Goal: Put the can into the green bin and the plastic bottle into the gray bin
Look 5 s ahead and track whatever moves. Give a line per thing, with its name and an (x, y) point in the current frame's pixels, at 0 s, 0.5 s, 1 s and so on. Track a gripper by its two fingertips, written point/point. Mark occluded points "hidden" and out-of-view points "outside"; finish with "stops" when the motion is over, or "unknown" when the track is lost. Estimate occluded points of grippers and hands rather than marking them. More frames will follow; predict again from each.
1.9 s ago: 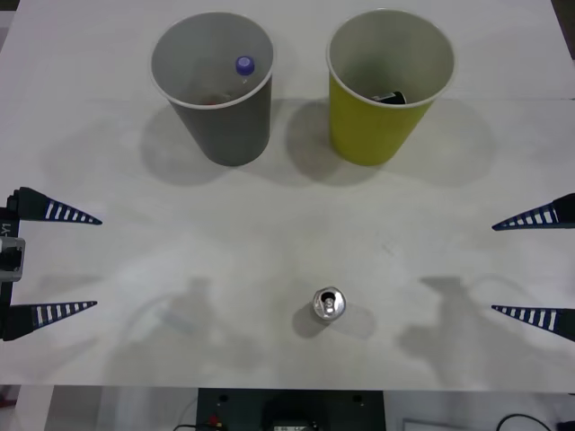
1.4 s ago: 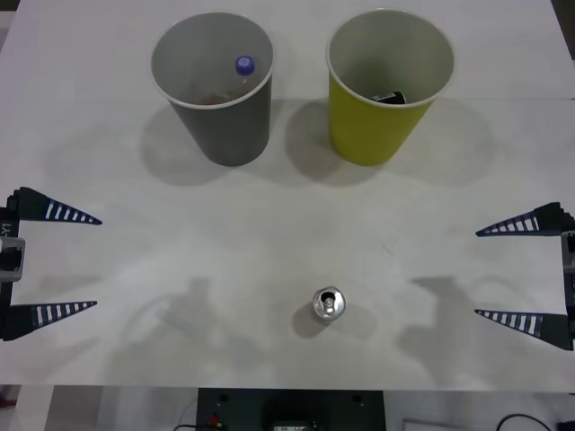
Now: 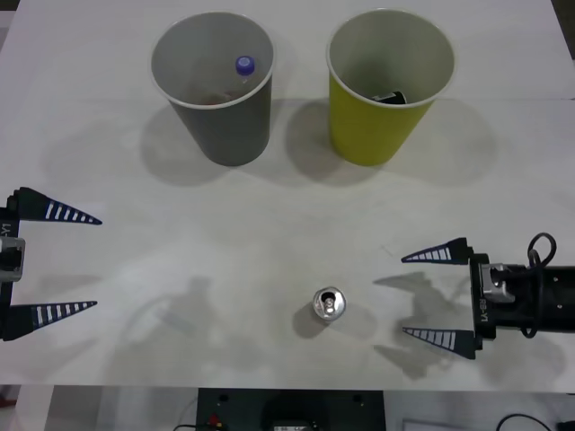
black soda can: (328, 305) (328, 305) (328, 305) (328, 305) (328, 305) (328, 305) (330, 305) (343, 296) (362, 271) (382, 245) (417, 212)
robot's right gripper: (402, 327)/(402, 263) (377, 330)/(379, 268) (346, 332)/(350, 272) (321, 335)/(327, 275) (308, 338)/(314, 278) (309, 321)/(312, 295) (310, 309)/(310, 304) (326, 297)/(327, 293) (349, 271)/(350, 267) (362, 241)/(365, 238) (402, 211)/(405, 209)

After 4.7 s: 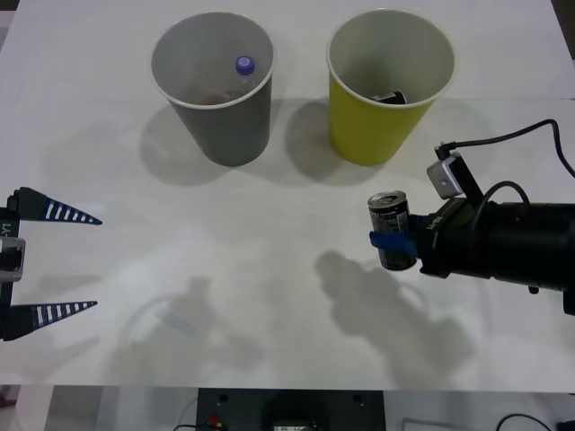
black soda can: (393, 232) (439, 195) (442, 129) (443, 60) (419, 38) (409, 39) (400, 53) (388, 73) (376, 92) stops
robot's right gripper: (376, 227)/(379, 224) (421, 190)/(424, 188) (452, 144)/(456, 140) (432, 63)/(435, 60) (402, 35)/(405, 33) (397, 46)/(401, 44) (379, 53)/(412, 27) (386, 25)/outside (401, 67)/(433, 20) (427, 148)/(439, 85) (453, 209)/(452, 139)

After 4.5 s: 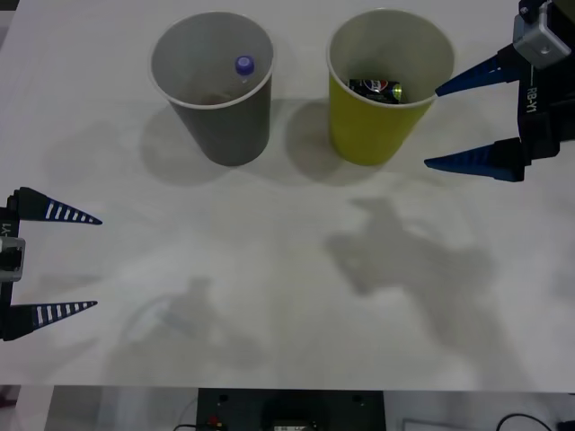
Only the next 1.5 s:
robot's right gripper: (429, 152)/(440, 88) (455, 212)/(453, 143) (467, 254)/(463, 182) (479, 291)/(473, 217)

